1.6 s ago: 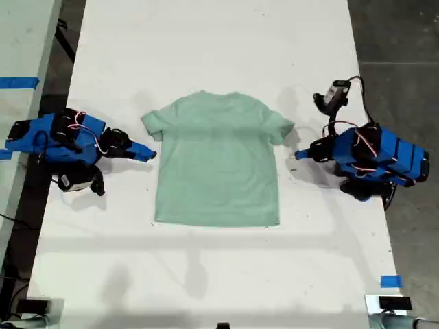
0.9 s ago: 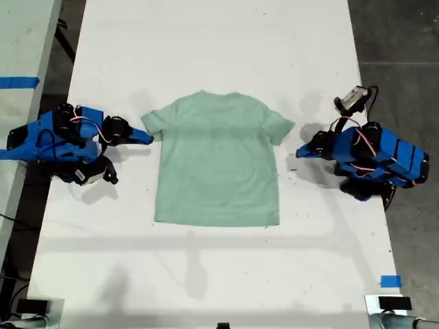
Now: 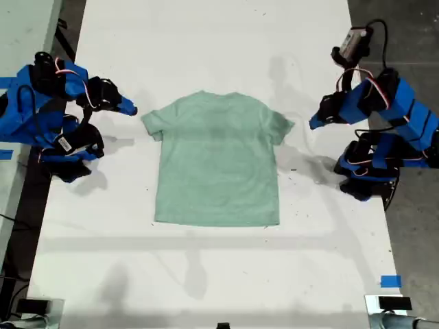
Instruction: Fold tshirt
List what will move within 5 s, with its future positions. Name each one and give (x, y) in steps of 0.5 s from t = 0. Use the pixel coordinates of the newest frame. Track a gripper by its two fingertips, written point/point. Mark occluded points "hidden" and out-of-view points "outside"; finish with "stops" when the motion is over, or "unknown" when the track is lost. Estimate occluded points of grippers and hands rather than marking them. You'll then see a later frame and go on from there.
green t-shirt: (217, 158) (217, 158) (217, 158) (217, 158) (221, 156) (224, 156) (227, 157) stops
robot's left gripper: (134, 114)/(134, 114) (127, 94)/(127, 94) (128, 89)/(128, 89) (130, 90)/(130, 90) (132, 90)/(132, 90) (133, 90)/(133, 90) (134, 91)/(134, 91) (135, 92)/(135, 92) (134, 94)/(140, 93) (140, 96)/(158, 96) (157, 107)/(174, 109)
robot's right gripper: (312, 125)/(312, 125) (310, 109)/(310, 109) (311, 107)/(297, 112) (297, 117)/(282, 122) (297, 121)/(282, 127) (299, 122)/(298, 122) (271, 107)/(270, 107) (240, 127)/(238, 128) (258, 116)/(244, 123) (286, 119)/(275, 124) (293, 123)/(282, 128)

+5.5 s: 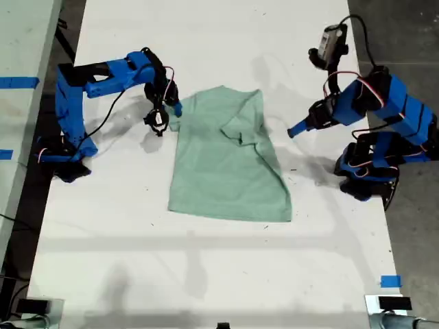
green t-shirt: (227, 156) (213, 150) (211, 147) (213, 148) (214, 149) (214, 149) (214, 149) (214, 149) (217, 147) (215, 147) (210, 147)
robot's left gripper: (164, 112)/(174, 113) (158, 106)/(159, 106) (183, 99)/(184, 99) (207, 109)/(208, 109) (213, 96)/(227, 98) (176, 140)/(191, 141) (156, 163)/(171, 163) stops
robot's right gripper: (305, 127)/(294, 131) (310, 129)/(299, 133) (309, 131)/(299, 134) (309, 133)/(298, 137) (308, 137)/(297, 141) (294, 150)/(281, 157) (283, 158)/(268, 166) (279, 166)/(264, 175) (271, 168)/(270, 168) (264, 164)/(264, 164) (237, 176)/(228, 181)

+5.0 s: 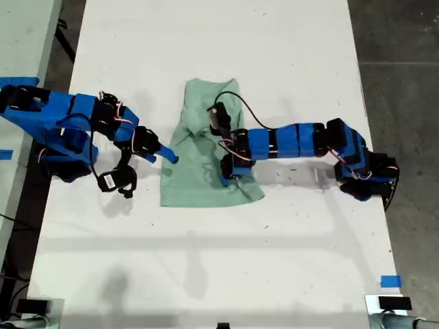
green t-shirt: (210, 147) (209, 146) (209, 146) (209, 146) (208, 146) (203, 147) (200, 148) (201, 149) stops
robot's left gripper: (157, 161)/(171, 161) (157, 161)/(171, 161) (155, 160)/(169, 160) (151, 159)/(167, 158) (156, 156)/(173, 157) (161, 161)/(166, 161) (162, 157)/(162, 157) (191, 166)/(192, 166) (187, 162)/(202, 164) (159, 141)/(174, 141) (149, 163)/(159, 161)
robot's right gripper: (237, 176)/(228, 181) (242, 147)/(227, 154) (249, 130)/(238, 135) (271, 129)/(260, 133) (279, 132)/(268, 137) (287, 136)/(275, 140) (287, 136)/(275, 140) (285, 138)/(274, 142) (286, 139)/(274, 143) (285, 143)/(274, 147) (266, 163)/(249, 170)

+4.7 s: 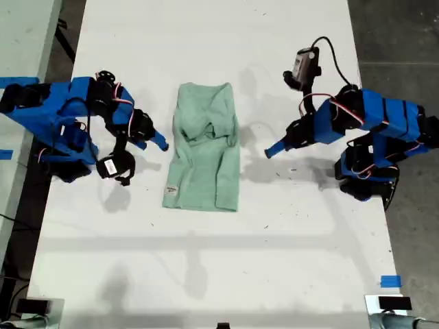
green t-shirt: (204, 149) (204, 149) (204, 149) (204, 149) (204, 153) (201, 161) (202, 144) (202, 138) stops
robot's left gripper: (146, 148)/(159, 149) (159, 174)/(169, 173) (162, 193)/(174, 194) (170, 202)/(178, 204) (175, 209)/(175, 210) (177, 226)/(178, 227) (193, 140)/(193, 140) (179, 106)/(185, 106) (138, 74)/(153, 68) (157, 145)/(157, 144) (154, 166)/(154, 166)
robot's right gripper: (284, 147)/(271, 152) (250, 175)/(233, 183) (240, 188)/(224, 198) (239, 198)/(224, 207) (235, 204)/(234, 205) (232, 210)/(231, 211) (225, 144)/(224, 145) (227, 117)/(215, 123) (280, 88)/(266, 91) (304, 145)/(302, 144) (298, 164)/(297, 164)

